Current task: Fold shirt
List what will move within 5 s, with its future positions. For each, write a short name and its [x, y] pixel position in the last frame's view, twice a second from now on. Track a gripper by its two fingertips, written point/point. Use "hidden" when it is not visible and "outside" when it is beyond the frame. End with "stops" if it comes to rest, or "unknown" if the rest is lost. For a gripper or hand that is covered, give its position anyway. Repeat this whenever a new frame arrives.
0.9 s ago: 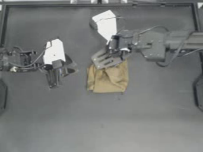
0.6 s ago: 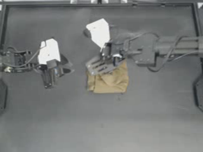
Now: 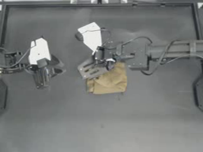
tan folded shirt: [104, 75] [104, 75] [104, 75] [104, 75] [104, 75] [103, 75] [103, 76] [103, 76] [103, 78] [104, 84] [103, 89]
robot's left gripper: [62, 58]/[66, 74] [63, 54]/[68, 70] [81, 42]/[87, 59] [103, 48]/[108, 65] [105, 60]/[109, 76] [98, 64]/[102, 79] [97, 65]/[101, 80] [98, 68]/[102, 84] [99, 72]/[103, 88] [100, 79]/[103, 95] [98, 86]/[101, 102]
robot's right gripper: [84, 76]/[101, 67] [86, 70]/[105, 58] [107, 67]/[125, 55] [116, 69]/[133, 58] [117, 72]/[133, 60] [112, 72]/[125, 59] [107, 78]/[119, 65] [107, 79]/[119, 67] [109, 85]/[119, 73] [109, 93]/[120, 80] [110, 102]/[119, 89]

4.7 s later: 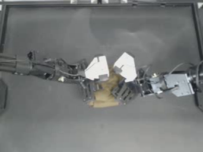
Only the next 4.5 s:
robot's left gripper: [99, 84]/[102, 100] [98, 85]/[100, 101] [99, 79]/[101, 96] [100, 85]/[101, 103] [98, 90]/[97, 108] [96, 93]/[96, 110] [97, 87]/[96, 105] [93, 77]/[93, 96] [79, 71]/[79, 91] [69, 64]/[70, 85]
robot's right gripper: [110, 99]/[120, 86] [110, 102]/[119, 88] [109, 94]/[118, 80] [115, 84]/[122, 70] [116, 83]/[121, 70] [115, 88]/[119, 73] [117, 96]/[118, 78] [118, 93]/[119, 75] [127, 86]/[129, 66] [138, 83]/[141, 63]

